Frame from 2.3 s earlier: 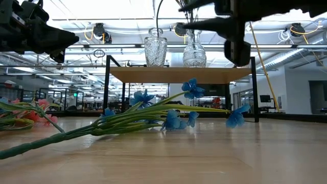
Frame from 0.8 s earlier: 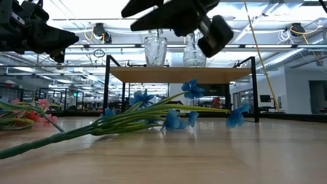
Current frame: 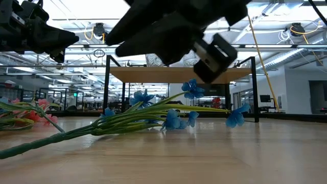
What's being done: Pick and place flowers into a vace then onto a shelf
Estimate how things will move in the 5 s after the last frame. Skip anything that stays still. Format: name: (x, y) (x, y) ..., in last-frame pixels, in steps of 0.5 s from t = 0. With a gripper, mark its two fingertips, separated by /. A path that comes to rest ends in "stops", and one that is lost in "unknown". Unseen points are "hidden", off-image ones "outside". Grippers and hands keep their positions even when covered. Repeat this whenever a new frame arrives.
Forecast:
blue artificial flower bunch: (142, 118) (142, 118) (142, 118) (142, 118) (141, 118) (136, 119) (133, 115) (136, 102) (139, 90) (158, 67) (180, 74)
robot's right gripper: (118, 33)/(125, 40) (126, 35)/(151, 51) (87, 46)/(128, 77) (93, 58)/(126, 84) (96, 77)/(125, 103) (88, 89)/(113, 116) (96, 99)/(109, 113) (109, 112)/(109, 112) (133, 76)/(133, 76) (191, 42)/(191, 42) (257, 44)/(257, 44)

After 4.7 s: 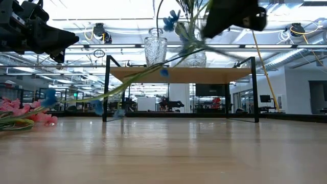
blue artificial flower bunch: (166, 57) (189, 85) (211, 113) (216, 118) (213, 118) (208, 118) (195, 118) (173, 90) (195, 30) hidden hidden
robot's right gripper: (209, 29)/(209, 29) (268, 52)/(268, 52) (272, 74)/(283, 86) (280, 101)/(299, 116) (262, 106)/(280, 121) (273, 129)/(284, 136) (280, 134)/(280, 134) (237, 89)/(237, 89) (218, 32)/(218, 32) outside outside

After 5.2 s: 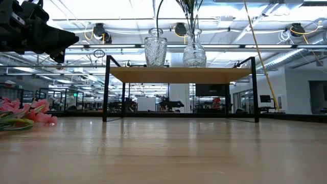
blue artificial flower bunch: hidden hidden hidden (207, 1) (204, 1) (201, 1) (199, 1) (197, 2) (194, 3) stops
robot's right gripper: outside outside outside outside (205, 5)/(205, 5) (203, 8)/(203, 8) (202, 10)/(202, 10) (201, 16)/(201, 16) (197, 26)/(197, 26) (196, 25)/(197, 26) (196, 23)/(198, 27)

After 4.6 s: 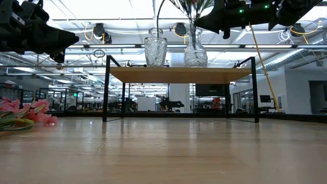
blue artificial flower bunch: (193, 4) (194, 4) (197, 4) (204, 4) (205, 4) (205, 6) (203, 9) (203, 11) stops
robot's right gripper: (196, 24)/(197, 26) (195, 24)/(198, 27) (198, 24)/(200, 27) (204, 22)/(205, 23) (206, 19)/(207, 21) (207, 25)/(207, 26) (206, 15)/(207, 18) (206, 19)/(206, 22) (207, 9)/(206, 15) outside outside

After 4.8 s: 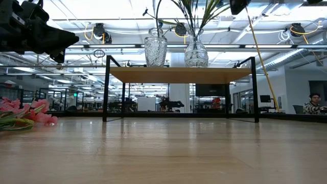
robot's right gripper: outside outside (152, 1)/(152, 16) (150, 42)/(157, 50) (148, 52)/(155, 60) (147, 50)/(154, 59) (142, 46)/(148, 59) (127, 40)/(134, 54) (127, 53)/(136, 67) (94, 40)/(104, 57) (74, 28)/(85, 43)

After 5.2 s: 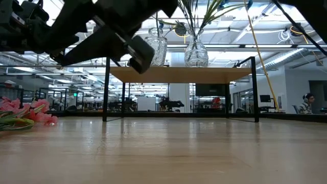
robot's left gripper: (77, 38)/(75, 36) (77, 38)/(75, 36) (77, 38)/(75, 36) (77, 38)/(75, 36) (77, 38)/(75, 36) (77, 38)/(75, 36) (77, 39)/(75, 37) (77, 38)/(75, 36) (77, 31)/(75, 28) (79, 30)/(77, 27) (82, 33)/(81, 29)
robot's right gripper: (61, 37)/(76, 51) (92, 72)/(110, 82) (159, 76)/(175, 82) (189, 82)/(197, 95) (185, 77)/(191, 88) (192, 63)/(192, 75) (242, 17)/(234, 30) (266, 10)/(253, 23) (273, 9)/(259, 21) stops

